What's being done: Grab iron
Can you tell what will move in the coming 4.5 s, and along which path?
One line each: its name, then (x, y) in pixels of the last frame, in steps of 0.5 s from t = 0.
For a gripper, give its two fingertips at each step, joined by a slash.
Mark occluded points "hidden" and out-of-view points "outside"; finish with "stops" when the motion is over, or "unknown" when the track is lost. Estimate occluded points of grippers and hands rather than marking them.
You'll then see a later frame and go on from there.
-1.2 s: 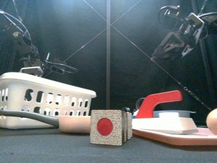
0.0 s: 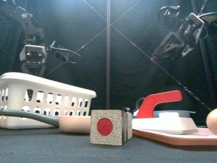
left gripper: (37, 97)/(34, 95) (36, 98)/(33, 97) (36, 99)/(32, 98) (39, 95)/(37, 94) (58, 67)/(62, 72) (70, 39)/(76, 54) (68, 39)/(78, 56) (70, 40)/(80, 57) (69, 42)/(79, 58) (68, 37)/(79, 54)
right gripper: (152, 59)/(154, 61) (151, 59)/(153, 62) (151, 60)/(153, 62) (151, 61)/(153, 63) (152, 61)/(154, 63) (163, 57)/(167, 60) (184, 59)/(189, 63) (176, 81)/(178, 83) (162, 88)/(165, 92) (160, 102)/(162, 103)

